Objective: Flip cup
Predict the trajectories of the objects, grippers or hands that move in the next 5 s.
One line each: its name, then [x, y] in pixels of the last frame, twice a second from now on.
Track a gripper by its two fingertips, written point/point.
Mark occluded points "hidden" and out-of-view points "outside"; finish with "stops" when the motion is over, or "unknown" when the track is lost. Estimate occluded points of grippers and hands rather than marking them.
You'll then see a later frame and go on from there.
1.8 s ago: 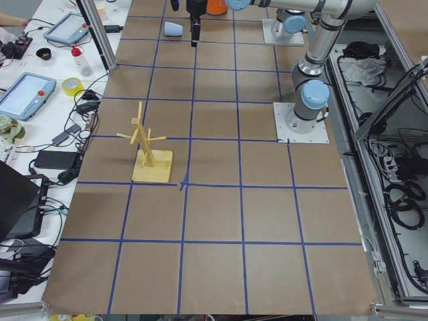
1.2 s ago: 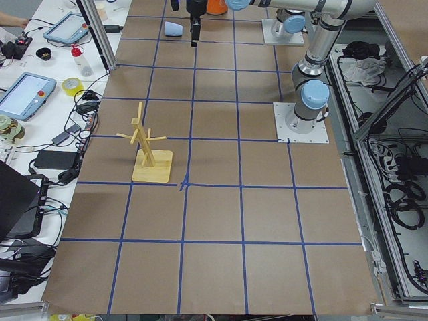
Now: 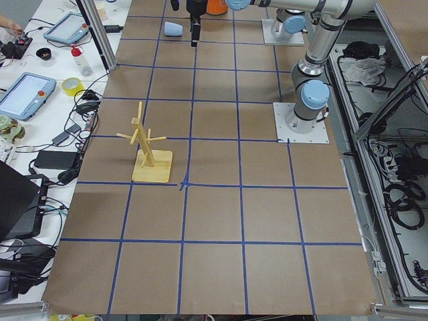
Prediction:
light blue cup: [173, 29] [173, 29] [173, 29] [173, 29] [173, 29] [173, 29] [173, 29] [172, 30] [169, 31] [171, 40] [176, 53]
robot's left gripper: [194, 47]/[192, 34] [194, 47]/[192, 34] [194, 47]/[192, 34] [193, 47]/[192, 33] [193, 45]/[192, 31] [193, 45]/[191, 31] [193, 46]/[192, 32] [194, 47]/[192, 33] [190, 53]/[187, 39] [189, 57]/[186, 43] [189, 60]/[187, 45]
robot's right gripper: outside outside outside [180, 11]/[182, 1] [173, 26]/[175, 16] [172, 33]/[174, 25] [172, 37]/[174, 29] [172, 37]/[174, 30] [170, 35]/[168, 28] [176, 51]/[167, 45] [182, 66]/[170, 60]

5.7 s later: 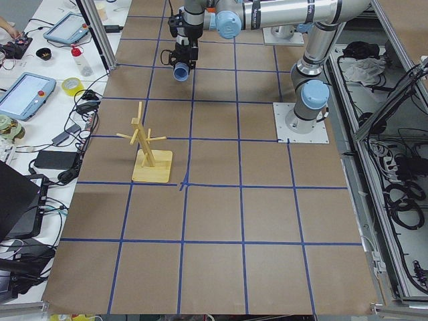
robot's left gripper: [193, 65]/[191, 50] [195, 62]/[193, 47] [195, 60]/[193, 45] [195, 60]/[192, 45] [193, 63]/[191, 47] [187, 67]/[185, 49] [173, 74]/[171, 56] [171, 81]/[170, 63] [178, 83]/[176, 66] stops
robot's right gripper: [188, 76]/[176, 74] [190, 79]/[178, 77] [192, 79]/[178, 77] [190, 72]/[175, 68] [189, 48]/[178, 41] [191, 17]/[186, 8] [197, 0]/outside outside outside outside outside

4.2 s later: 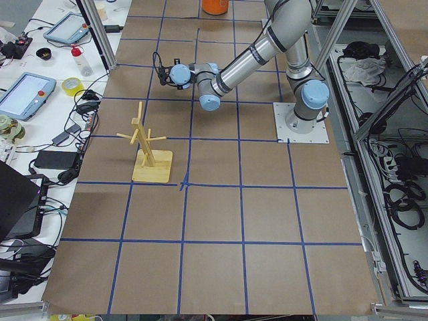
light blue cup: [183, 78] [183, 78] [183, 78] [183, 77] [182, 76] [179, 75] [175, 74] [170, 78] [162, 89] [159, 96] [159, 101]
robot's left gripper: [179, 83]/[177, 66] [180, 82]/[178, 65] [180, 81]/[179, 65] [180, 78]/[180, 63] [179, 72]/[178, 67] [178, 67]/[178, 66] [174, 62]/[174, 61] [168, 71]/[168, 70] [160, 81]/[160, 80] [154, 92]/[154, 92] [153, 97]/[153, 96]

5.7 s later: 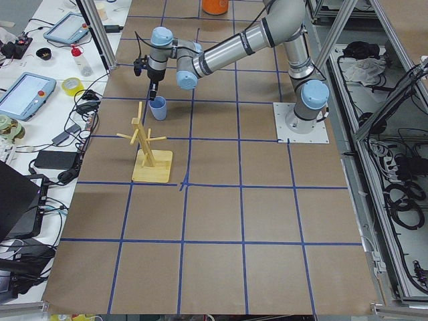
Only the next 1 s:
robot's left gripper: [152, 99]/[153, 95] [161, 84]/[162, 71] [187, 49]/[185, 35]

